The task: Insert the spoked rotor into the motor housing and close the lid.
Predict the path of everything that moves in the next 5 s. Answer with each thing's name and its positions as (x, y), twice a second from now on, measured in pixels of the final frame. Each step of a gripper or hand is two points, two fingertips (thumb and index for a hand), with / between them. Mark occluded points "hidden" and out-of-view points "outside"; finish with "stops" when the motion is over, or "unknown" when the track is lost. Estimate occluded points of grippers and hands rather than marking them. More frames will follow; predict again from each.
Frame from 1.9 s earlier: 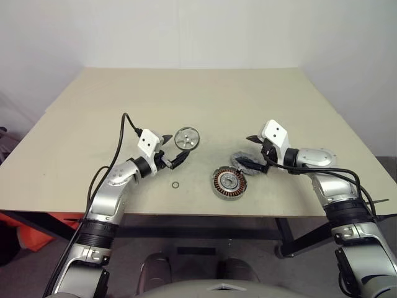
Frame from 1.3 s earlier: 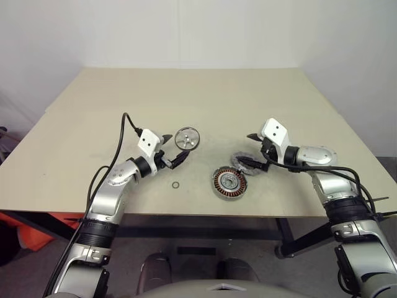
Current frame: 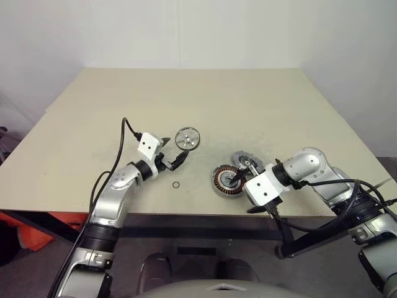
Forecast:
motor housing with copper coils: (230, 183) (230, 183) (230, 183) (230, 183) (230, 183) (229, 183) (228, 178) (224, 163) (220, 160) (217, 158) (216, 158)
gray motor lid: (247, 164) (247, 164) (247, 164) (247, 164) (247, 164) (247, 164) (247, 160) (244, 151) (240, 147) (237, 144) hidden
left gripper: (171, 138)/(189, 150) (173, 139)/(191, 151) (174, 140)/(193, 152) (172, 142)/(191, 154) (172, 141)/(191, 153) (172, 141)/(191, 153) (171, 140)/(190, 152) (171, 139)/(190, 151) (168, 139)/(188, 151) (166, 140)/(185, 151) (161, 149)/(178, 164)
right gripper: (230, 183)/(246, 212) (231, 178)/(249, 204) (230, 177)/(249, 201) (224, 175)/(244, 199) (227, 178)/(247, 200) (230, 180)/(246, 198) (231, 178)/(241, 189) (228, 161)/(236, 174) (218, 151)/(228, 170) (208, 141)/(221, 167) (199, 126)/(200, 153)

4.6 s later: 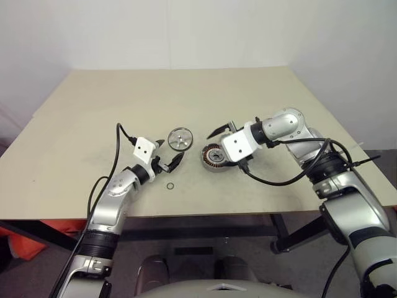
small dark ring: (170, 186) (170, 186) (172, 185) (172, 185) (172, 185) (172, 185) (172, 185) (173, 180) (176, 171) (179, 163) (197, 154)
left gripper: (165, 140)/(184, 151) (162, 153)/(178, 169) (165, 169)/(178, 190) (171, 171)/(183, 192) (172, 171)/(184, 193) (170, 172)/(182, 193) (170, 175)/(180, 192) (173, 175)/(179, 185) (175, 167)/(180, 175) (177, 160)/(181, 165) (195, 151)/(199, 155)
right gripper: (207, 138)/(219, 166) (201, 123)/(200, 149) (213, 107)/(202, 128) (227, 111)/(214, 129) (226, 125)/(216, 145) (222, 142)/(217, 164) (221, 147)/(217, 169) (222, 145)/(217, 166) (223, 144)/(217, 166) (224, 144)/(217, 166) (229, 150)/(224, 173)

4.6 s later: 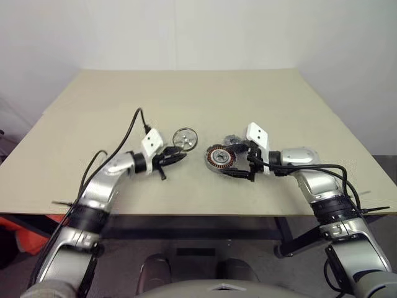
small dark ring: (185, 152) (200, 154) (215, 156) (228, 157) (229, 158) (229, 158) (228, 158) stops
left gripper: (183, 149)/(187, 154) (198, 151)/(202, 156) (214, 153)/(216, 157) (226, 155)/(229, 158) (227, 155)/(231, 159) (228, 151)/(231, 157) (224, 140)/(228, 148) (217, 124)/(223, 135) (198, 145)/(204, 156) (196, 150)/(202, 161) (195, 150)/(201, 161)
right gripper: (225, 148)/(220, 171) (230, 150)/(225, 173) (236, 152)/(229, 175) (241, 154)/(233, 177) (241, 154)/(233, 177) (242, 155)/(233, 178) (241, 150)/(230, 171) (238, 142)/(225, 159) (231, 141)/(219, 158) (228, 146)/(221, 157) (225, 149)/(220, 158)

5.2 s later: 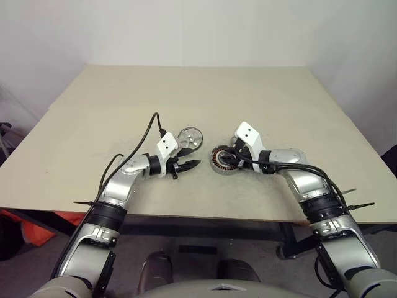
spoked metal rotor: (190, 139) (190, 139) (190, 139) (190, 139) (190, 139) (189, 139) (189, 139) (190, 139) (193, 139) (195, 137) (199, 133)
left gripper: (195, 150)/(201, 161) (194, 151)/(200, 162) (195, 151)/(201, 163) (195, 151)/(201, 163) (194, 152)/(201, 163) (194, 152)/(200, 163) (182, 139)/(190, 146) (180, 137)/(184, 139) (187, 135)/(191, 138) (195, 137)/(199, 140) (198, 133)/(201, 136)
right gripper: (224, 150)/(219, 158) (225, 149)/(222, 156) (226, 153)/(223, 159) (227, 151)/(222, 161) (226, 151)/(221, 160) (223, 154)/(221, 156) (219, 143)/(216, 147) (221, 138)/(219, 140) (222, 136)/(220, 139) (223, 135)/(221, 138) (232, 137)/(230, 139)

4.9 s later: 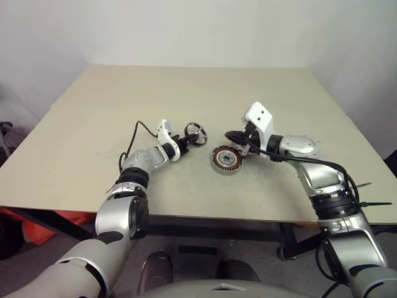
motor housing with copper coils: (226, 160) (226, 160) (226, 160) (227, 160) (227, 160) (226, 160) (220, 161) (218, 161) (217, 161) (269, 145) (269, 145)
gray motor lid: (246, 145) (246, 145) (246, 145) (246, 145) (246, 146) (246, 147) (243, 150) (241, 150) (240, 150) (305, 147) (300, 148)
spoked metal rotor: (196, 134) (212, 127) (222, 149) (228, 153) (228, 154) (226, 155) (220, 156) (218, 158) (217, 158) (270, 143) (270, 143)
left gripper: (195, 135)/(198, 137) (209, 127)/(212, 130) (219, 150)/(221, 152) (225, 153)/(228, 156) (223, 152)/(226, 156) (218, 151)/(221, 155) (210, 153)/(213, 156) (209, 149)/(211, 151) (199, 150)/(202, 152) (200, 150)/(203, 151) (194, 146)/(201, 151)
right gripper: (226, 133)/(225, 135) (253, 156)/(251, 158) (252, 159)/(251, 161) (252, 159)/(250, 162) (251, 158)/(249, 160) (250, 156)/(248, 157) (242, 148)/(239, 151) (232, 147)/(230, 149) (221, 147)/(219, 150) (222, 147)/(220, 150) (237, 150)/(235, 152)
human hand: outside outside outside (393, 132)/(386, 132) outside outside outside (268, 132)/(256, 131) (239, 145)/(233, 143) (298, 136)/(289, 136) outside

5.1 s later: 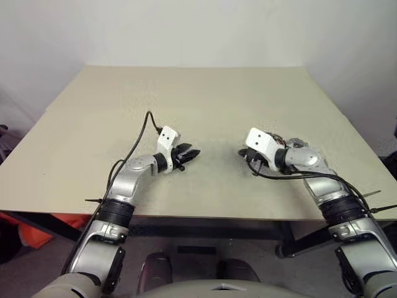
motor housing with copper coils: (269, 145) (268, 145) (267, 144) (267, 144) (266, 144) (264, 142) (256, 142) (235, 148) (213, 154) (210, 154) (208, 154)
gray motor lid: (299, 148) (298, 150) (299, 151) (299, 151) (295, 147) (289, 140) hidden hidden (236, 149) (233, 148) (233, 147)
spoked metal rotor: (270, 143) (268, 142) (267, 142) (267, 142) (266, 142) (265, 139) (258, 139) (236, 146) (214, 152) (211, 152) (208, 151)
left gripper: (192, 145)/(201, 151) (205, 137)/(211, 148) (208, 140)/(215, 152) (211, 144)/(216, 156) (213, 148)/(218, 160) (211, 148)/(217, 160) (208, 148)/(214, 159) (200, 146)/(205, 157) (191, 145)/(197, 155) (189, 146)/(195, 156) (187, 146)/(193, 156)
right gripper: (240, 150)/(238, 153) (266, 142)/(260, 154) (278, 140)/(273, 155) (277, 142)/(272, 155) (276, 143)/(274, 154) (272, 141)/(271, 153) (264, 141)/(264, 153) (244, 146)/(243, 160) (223, 152)/(221, 168) (217, 148)/(214, 167) (212, 143)/(209, 166)

